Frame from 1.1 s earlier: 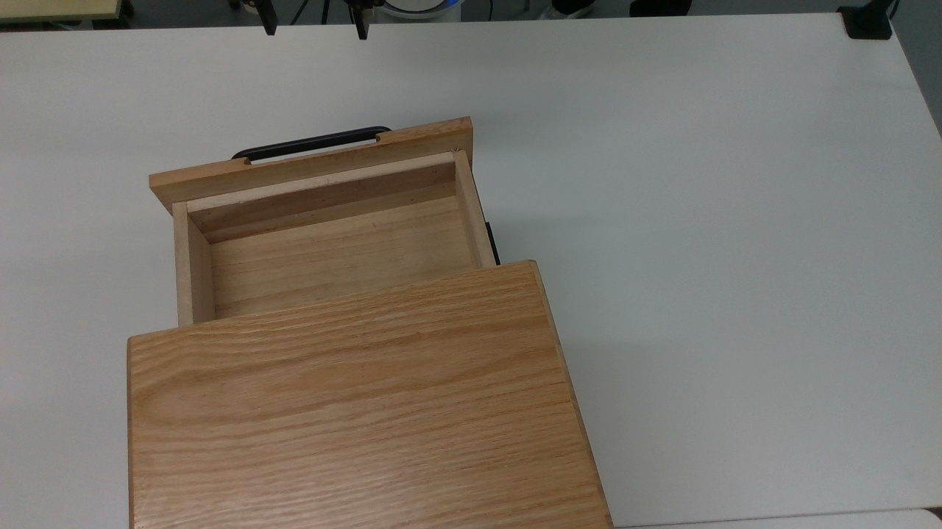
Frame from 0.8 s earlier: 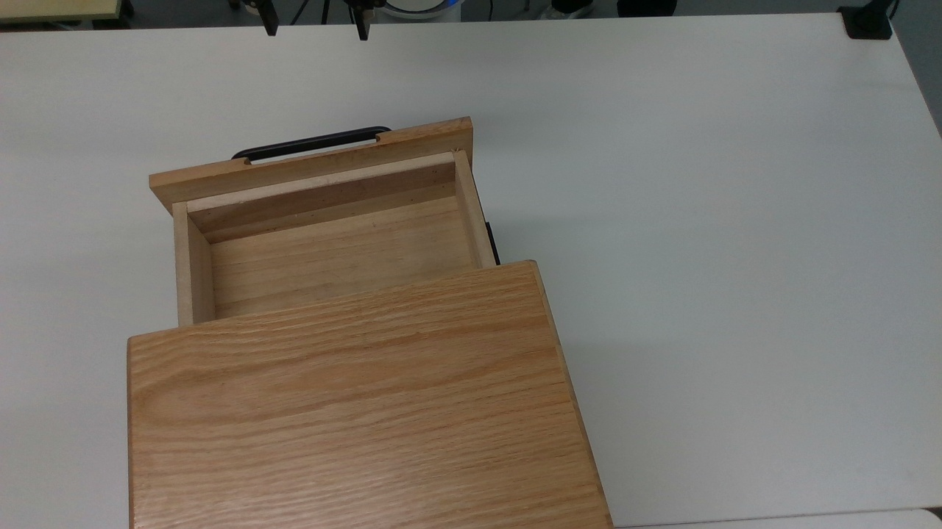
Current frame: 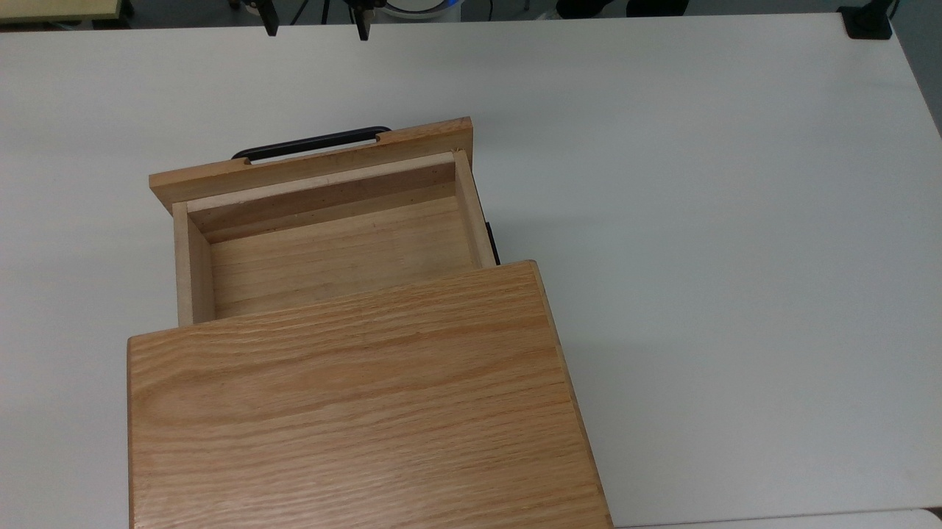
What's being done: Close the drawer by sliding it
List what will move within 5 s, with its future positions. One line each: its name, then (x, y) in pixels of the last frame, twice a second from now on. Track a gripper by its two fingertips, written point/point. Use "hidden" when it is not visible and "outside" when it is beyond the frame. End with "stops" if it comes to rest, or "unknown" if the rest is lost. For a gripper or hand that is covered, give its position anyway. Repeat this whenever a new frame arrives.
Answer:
wooden drawer with black handle: (333, 256) (333, 256) (333, 256) (333, 256) (338, 299) (347, 358) (354, 403) stops
gripper: (281, 31)/(363, 36) (280, 40)/(363, 33) (297, 81)/(345, 75) (330, 141)/(331, 141) (327, 189)/(327, 189) (314, 239)/(314, 239) (313, 291)/(313, 292) (313, 296)/(313, 296) (304, 215)/(305, 216) (309, 106)/(314, 107) (302, 39)/(359, 49)

